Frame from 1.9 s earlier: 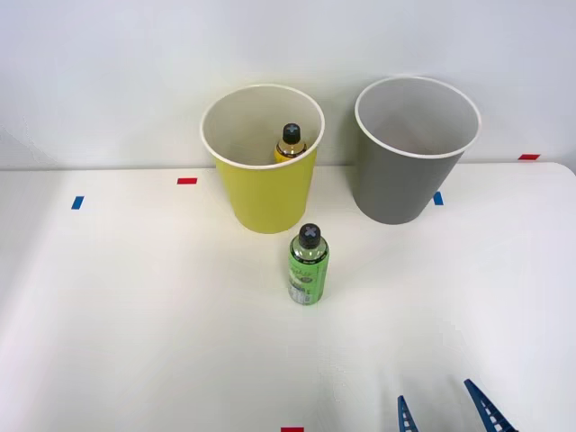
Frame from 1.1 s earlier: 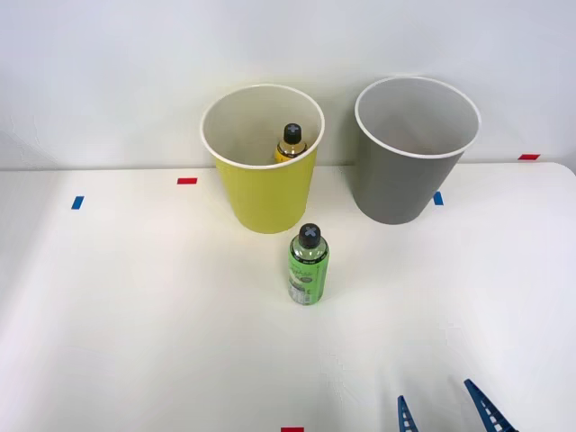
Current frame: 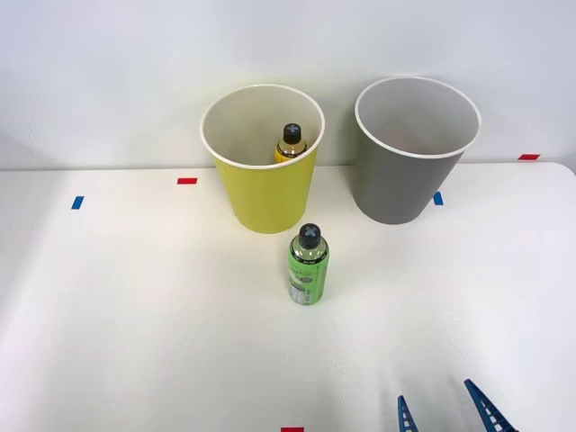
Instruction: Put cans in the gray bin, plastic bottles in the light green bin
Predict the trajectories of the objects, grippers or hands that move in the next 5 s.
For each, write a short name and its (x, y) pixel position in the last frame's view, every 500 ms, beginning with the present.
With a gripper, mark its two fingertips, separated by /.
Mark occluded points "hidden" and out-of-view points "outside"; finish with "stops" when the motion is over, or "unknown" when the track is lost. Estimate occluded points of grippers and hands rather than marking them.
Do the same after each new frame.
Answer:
robot's right gripper: (404, 400)/(466, 385) (404, 400)/(466, 385) (404, 400)/(466, 385) (405, 407)/(465, 393) (403, 403)/(462, 371) (372, 378)/(430, 340) (349, 344)/(405, 306) (320, 310)/(372, 274) (294, 288)/(345, 253) (278, 270)/(326, 238) (281, 260)/(318, 235)

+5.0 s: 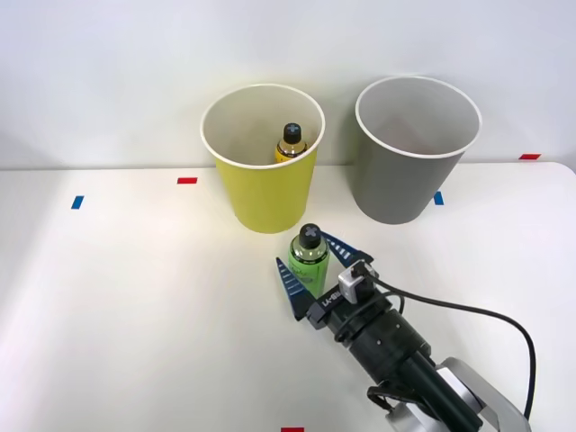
green plastic bottle: (308, 268) (309, 257) (310, 245) (302, 202) (274, 128) (247, 79) (231, 52) (235, 66) (252, 107) (270, 148) (275, 157)
robot's right gripper: (281, 260)/(318, 235) (300, 252)/(308, 247) (298, 245)/(307, 239) (286, 195)/(297, 190) (257, 95)/(270, 92) (221, 59)/(233, 57) (203, 19)/(215, 18) (209, 28)/(220, 27) (202, 31)/(240, 25) (187, 36)/(249, 25) (190, 27)/(256, 14)

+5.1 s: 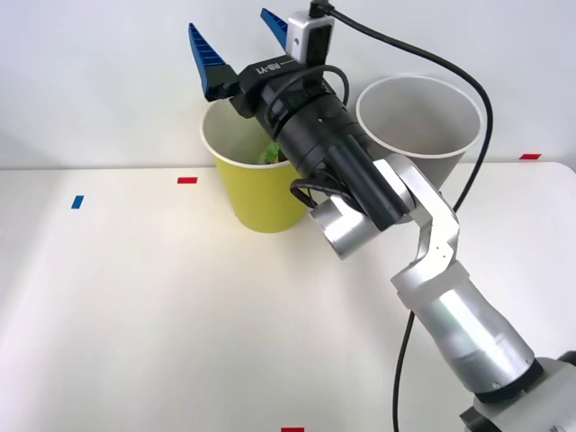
robot's right gripper: (194, 26)/(261, 13) (265, 77)/(331, 62) (364, 177)/(422, 165) (418, 240)/(476, 237) (441, 277)/(502, 279) (434, 289)/(497, 287) (398, 325)/(455, 312) (389, 355)/(445, 333) (412, 374)/(471, 357) (434, 387)/(498, 377) (433, 388)/(497, 378)

